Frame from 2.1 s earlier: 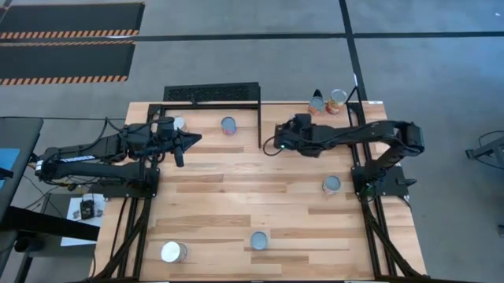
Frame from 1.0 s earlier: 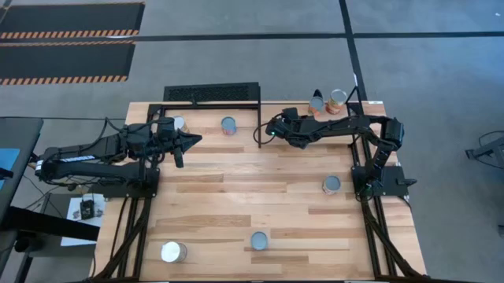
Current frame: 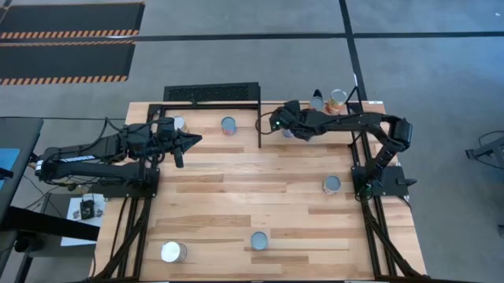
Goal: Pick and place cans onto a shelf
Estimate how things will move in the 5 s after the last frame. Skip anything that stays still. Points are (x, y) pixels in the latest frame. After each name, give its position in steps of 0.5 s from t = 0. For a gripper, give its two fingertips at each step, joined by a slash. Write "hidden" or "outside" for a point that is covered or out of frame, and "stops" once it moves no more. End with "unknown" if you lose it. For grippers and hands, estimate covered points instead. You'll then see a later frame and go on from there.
tall can with blue and yellow label: (290, 127) (290, 127) (290, 126) (290, 126) (291, 125) hidden hidden hidden hidden (297, 105) (297, 105)
robot's left gripper: (202, 136)/(202, 136) (202, 136)/(202, 136) (202, 136)/(202, 136) (201, 136)/(201, 136) (200, 136)/(200, 136) (200, 134)/(200, 134) (199, 132)/(199, 132) (200, 133)/(200, 133) (215, 141)/(215, 141) (231, 143)/(231, 143) (232, 141)/(232, 141)
robot's right gripper: (280, 114)/(298, 111) (281, 99)/(292, 95) (277, 106)/(277, 106) (278, 133)/(278, 133) (282, 132)/(282, 132) (286, 120)/(286, 120) (287, 111)/(287, 111) (281, 108)/(281, 108) (271, 136)/(271, 136) (291, 141)/(291, 141) (295, 141)/(295, 141)

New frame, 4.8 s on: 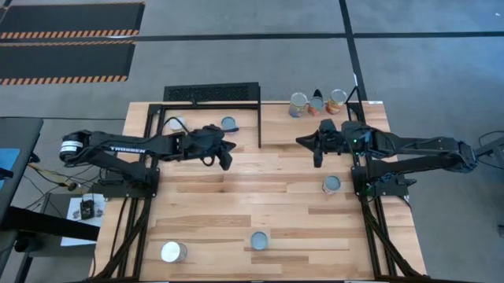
small can with pink and blue label: (228, 126) (228, 126) (228, 126) (227, 130) (226, 134) (233, 154) (238, 168) (242, 168) (245, 168) hidden hidden
robot's left gripper: (235, 144)/(235, 144) (229, 136)/(229, 136) (226, 131)/(228, 134) (227, 126)/(231, 131) (230, 133)/(230, 133) (238, 159)/(238, 159) (239, 167)/(239, 167) (241, 168)/(242, 168) (256, 166)/(256, 166) (271, 176)/(271, 176) (269, 173)/(270, 177)

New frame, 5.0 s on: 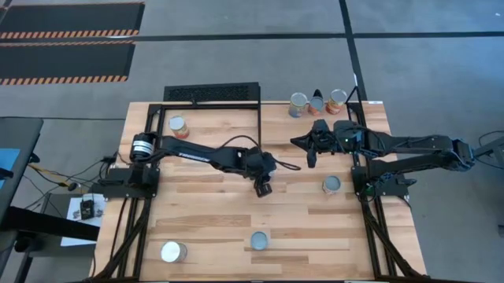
small can with pink and blue label: hidden (265, 173) (265, 173) (265, 173) hidden hidden hidden hidden (275, 111) stops
robot's left gripper: (269, 173)/(270, 177) (260, 160)/(261, 161) (238, 151)/(238, 151) (231, 148)/(231, 148) stops
robot's right gripper: (290, 141)/(290, 141) (288, 144)/(288, 143) (273, 164)/(274, 160) (268, 184)/(266, 175) (263, 183)/(263, 180) (271, 164)/(271, 163) (280, 127)/(280, 127) (274, 114)/(274, 113) (271, 113)/(271, 113) (271, 115)/(271, 114) (271, 119)/(271, 113)

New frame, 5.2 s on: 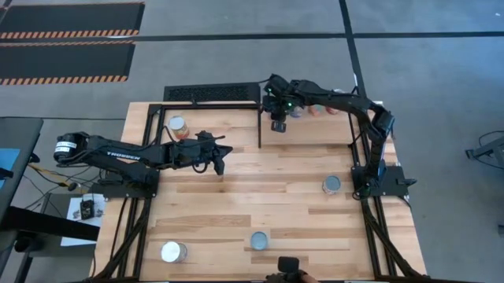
robot's left gripper: (232, 148)/(232, 148) (232, 148)/(232, 148) (233, 149)/(233, 149) (234, 152)/(234, 152) (234, 153)/(234, 153) (237, 152)/(237, 152) (233, 145)/(233, 145) (219, 138)/(219, 138) (197, 136)/(197, 136) (219, 148)/(219, 148) (222, 148)/(222, 148)
robot's right gripper: (270, 119)/(271, 113) (273, 110)/(273, 110) (284, 110)/(284, 109) (282, 129)/(283, 128) (281, 144)/(281, 144) (265, 142)/(265, 142) (276, 156)/(276, 156) (302, 150)/(302, 150) (312, 154)/(312, 154) (330, 178)/(332, 176) (333, 192)/(338, 183)

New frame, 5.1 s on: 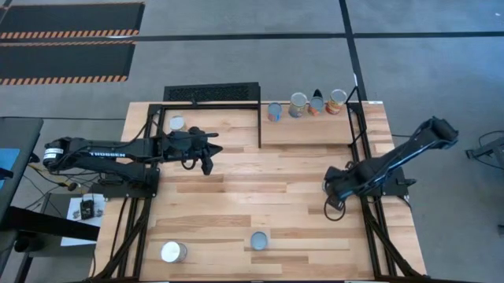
small can with pale label: (332, 185) hidden hidden hidden (276, 131) stops
robot's left gripper: (222, 148)/(222, 148) (222, 148)/(222, 148) (222, 148)/(222, 148) (222, 148)/(222, 148) (222, 147)/(222, 147) (222, 148)/(222, 148) (221, 148)/(221, 148) (195, 131)/(196, 132) (182, 123)/(188, 128) (181, 124)/(185, 127) (182, 127)/(183, 127)
robot's right gripper: (333, 193)/(338, 183) (334, 192)/(336, 188) (322, 182)/(322, 182) (285, 135)/(285, 134) (275, 136)/(275, 136) (275, 138)/(275, 134) (279, 136)/(281, 129) (283, 146)/(283, 146) (282, 152)/(282, 152) stops

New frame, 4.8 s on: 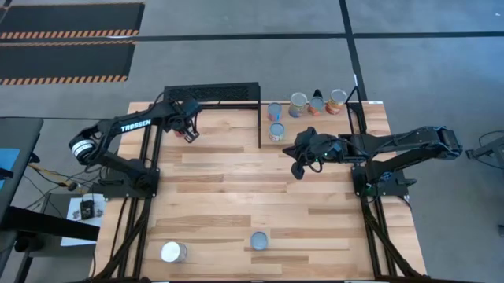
can with red and orange label: (179, 127) (184, 134) (192, 146) (194, 149) (197, 153) (202, 157) (225, 167) (256, 170) (265, 171) stops
robot's left gripper: (181, 125)/(183, 126) (187, 134)/(187, 134) (189, 138)/(189, 138) (199, 147)/(199, 147) (193, 150)/(196, 156) (198, 156)/(199, 156) (223, 165)/(223, 165) (257, 167)/(257, 167) (268, 175)/(268, 175) (265, 159)/(266, 163) (243, 157)/(243, 157)
robot's right gripper: (282, 151)/(282, 151) (282, 151)/(283, 151) (282, 151)/(283, 151) (283, 151)/(283, 151) (283, 151)/(283, 151) (282, 151)/(283, 151) (287, 150)/(287, 149) (298, 148)/(298, 147) (299, 150)/(299, 150) (297, 151)/(297, 150) (274, 170)/(274, 166)

